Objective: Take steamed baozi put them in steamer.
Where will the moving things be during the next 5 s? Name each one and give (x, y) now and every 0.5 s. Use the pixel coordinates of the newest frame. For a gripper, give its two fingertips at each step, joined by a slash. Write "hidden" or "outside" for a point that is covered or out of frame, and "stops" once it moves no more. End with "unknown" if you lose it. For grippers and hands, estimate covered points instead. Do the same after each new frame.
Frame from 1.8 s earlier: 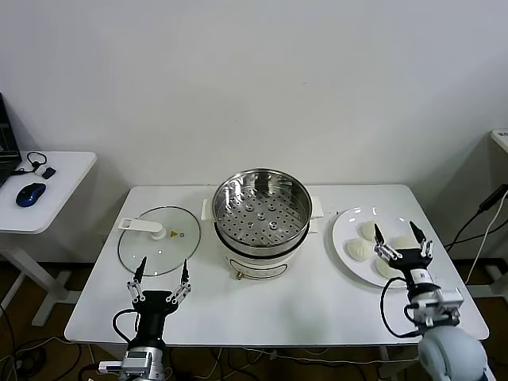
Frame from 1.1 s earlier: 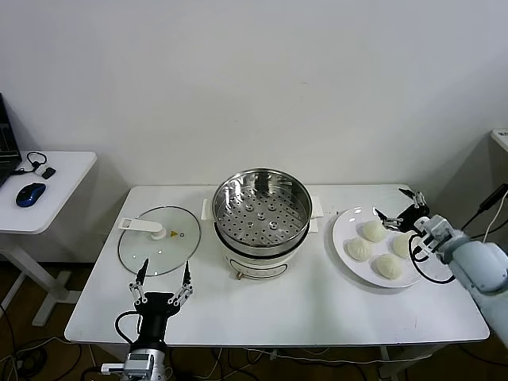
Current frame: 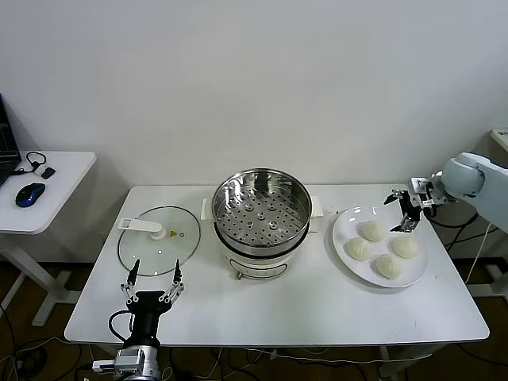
white baozi: (373, 231) (373, 231) (373, 231) (373, 231) (373, 231) (372, 231) (372, 229) (374, 223) (362, 202) (324, 174) (284, 170)
robot's left gripper: (137, 257)/(175, 256) (130, 260)/(168, 258) (124, 262)/(163, 260) (124, 262)/(163, 260) (122, 262)/(161, 259) (122, 261)/(161, 258) (121, 259)/(160, 257) (121, 258)/(161, 256) (122, 255)/(161, 253) (122, 257)/(161, 254) (118, 258)/(157, 255)
robot's right gripper: (379, 206)/(385, 232) (372, 210)/(379, 234) (370, 217)/(377, 241) (370, 219)/(377, 242) (368, 220)/(374, 243) (367, 222)/(373, 242) (369, 222)/(374, 240) (369, 214)/(377, 232) (346, 185)/(358, 204) (299, 166)/(318, 181) (260, 175)/(282, 184)

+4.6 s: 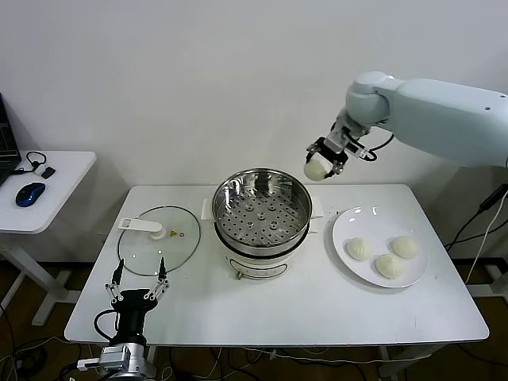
white baozi: (316, 169) (279, 174) (264, 187) (263, 191) stops
robot's right gripper: (290, 165)/(309, 179) (256, 179)/(278, 188) (252, 193)/(272, 200) (251, 192)/(270, 199) (248, 190)/(269, 198) (249, 185)/(275, 195) (281, 165)/(306, 181) (325, 168)/(341, 192) (355, 196)/(366, 221) (355, 225)/(365, 250) (354, 237)/(362, 261)

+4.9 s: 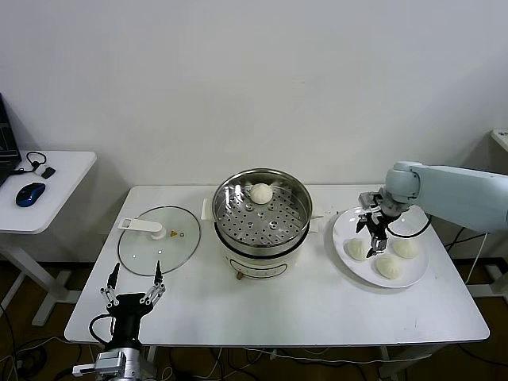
white baozi: (359, 248) (359, 248) (358, 248) (358, 248) (359, 236) (349, 212) (303, 190) (268, 191) (241, 206) (239, 213) (237, 214)
robot's right gripper: (355, 236)/(363, 261) (353, 237)/(362, 261) (355, 239)/(363, 262) (355, 239)/(362, 260) (356, 226)/(363, 245) (338, 195)/(345, 216) (291, 172)/(297, 194) (246, 182)/(251, 204) (237, 200)/(241, 220) (235, 204)/(238, 225) (235, 198)/(239, 224)

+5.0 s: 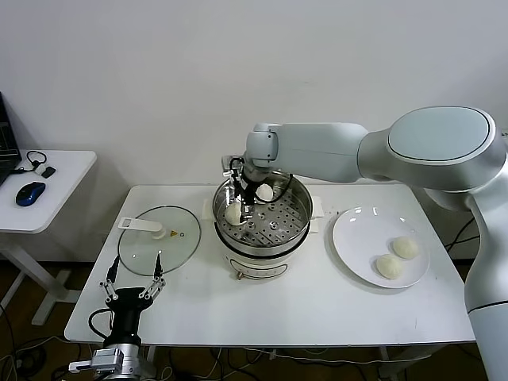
white baozi: (388, 266) (388, 266) (388, 266) (388, 266) (388, 266) (388, 266) (388, 266) (388, 262) (387, 258) (387, 252) (347, 221)
robot's right gripper: (235, 198)/(239, 224) (261, 185)/(267, 211) (319, 192)/(328, 218) (361, 214)/(371, 240) (382, 236)/(392, 263) (385, 250)/(395, 276) (384, 255)/(395, 281) (384, 258)/(393, 283) (383, 258)/(392, 280) (378, 242)/(388, 264) (339, 209)/(353, 231)

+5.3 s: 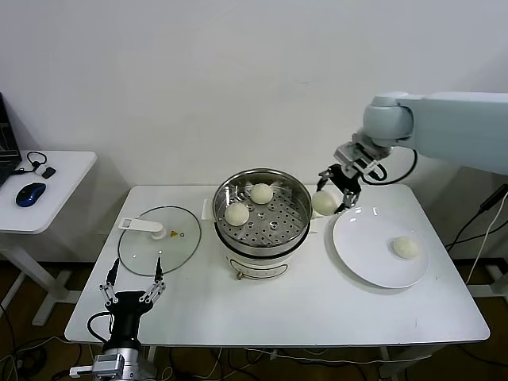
white baozi: (324, 202) (291, 209) (269, 218) (267, 227) (262, 231) stops
robot's right gripper: (308, 193)/(326, 215) (266, 201)/(290, 216) (255, 219)/(281, 228) (251, 229)/(278, 235) (247, 229)/(275, 235) (252, 223)/(282, 231) (284, 200)/(312, 216) (338, 197)/(359, 220) (382, 211)/(400, 236) (408, 226)/(425, 251) (402, 229)/(416, 254)

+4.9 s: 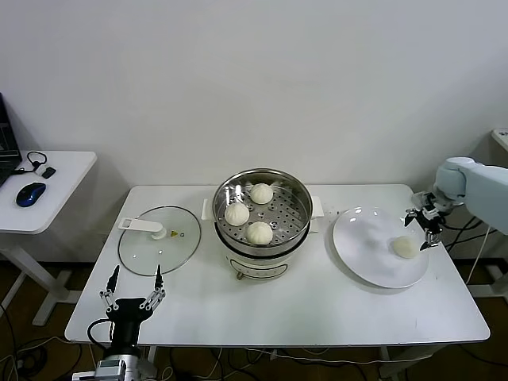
white baozi: (405, 247) (405, 247) (405, 247) (405, 247) (406, 244) (401, 231) (375, 206) (338, 191) (307, 198) (292, 204) (289, 210)
robot's left gripper: (117, 263)/(157, 262) (121, 263)/(161, 263) (122, 263)/(161, 262) (122, 262)/(162, 261) (121, 262)/(161, 261) (124, 260)/(164, 260) (130, 260)/(169, 260) (127, 259)/(166, 258) (126, 260)/(164, 259) (123, 261)/(162, 260) (121, 261)/(159, 259)
robot's right gripper: (404, 228)/(418, 252) (403, 233)/(416, 257) (401, 236)/(413, 260) (398, 239)/(409, 261) (400, 238)/(409, 257) (398, 226)/(409, 245) (366, 199)/(377, 219) (323, 178)/(333, 199) (294, 190)/(303, 211) (287, 199)/(294, 218) (283, 205)/(290, 224)

